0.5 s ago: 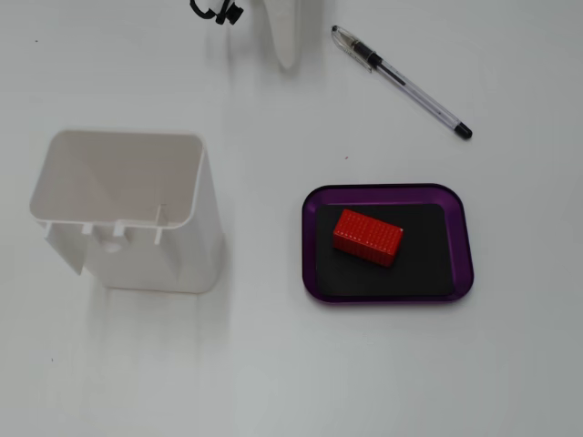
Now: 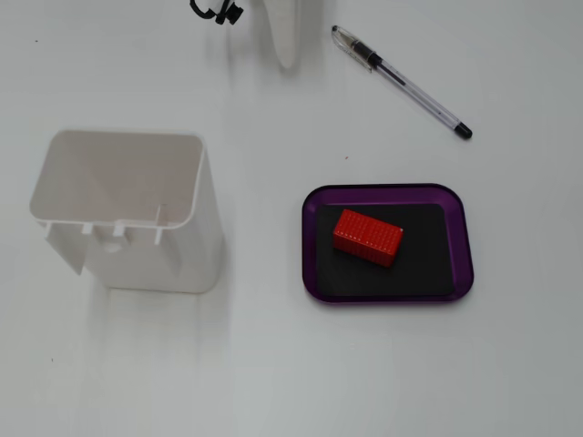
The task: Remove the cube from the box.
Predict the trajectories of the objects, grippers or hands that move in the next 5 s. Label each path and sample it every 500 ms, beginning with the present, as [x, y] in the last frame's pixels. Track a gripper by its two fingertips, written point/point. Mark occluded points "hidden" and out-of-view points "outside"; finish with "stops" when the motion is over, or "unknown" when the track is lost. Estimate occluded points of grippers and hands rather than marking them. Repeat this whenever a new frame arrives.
red ribbed block: [367, 238] [367, 238] [367, 238] [367, 238] [367, 238] [367, 238] [374, 219] [394, 164] [392, 128] [364, 115] [337, 102]
white robot gripper: [287, 67]/[288, 64] [286, 73]/[287, 69] [287, 82]/[289, 77] [317, 144]/[328, 120] [347, 206]/[367, 163] [362, 250]/[385, 197] [367, 246]/[385, 197] [392, 193]/[397, 148] [394, 156]/[390, 116] [369, 138]/[363, 103] [346, 122]/[337, 90]

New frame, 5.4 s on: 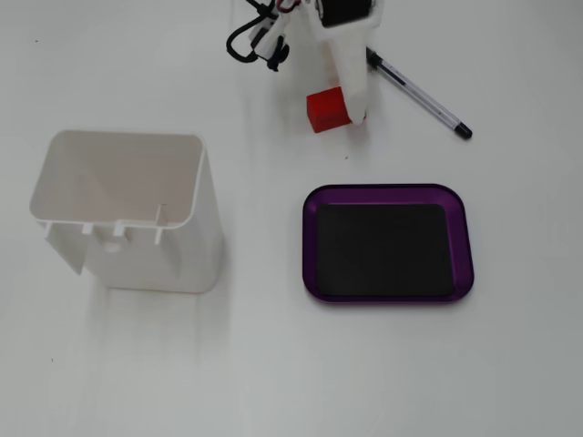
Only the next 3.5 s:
white robot gripper: [358, 124]/[336, 86] outside [263, 82]/[265, 77] [290, 72]/[290, 68] stops

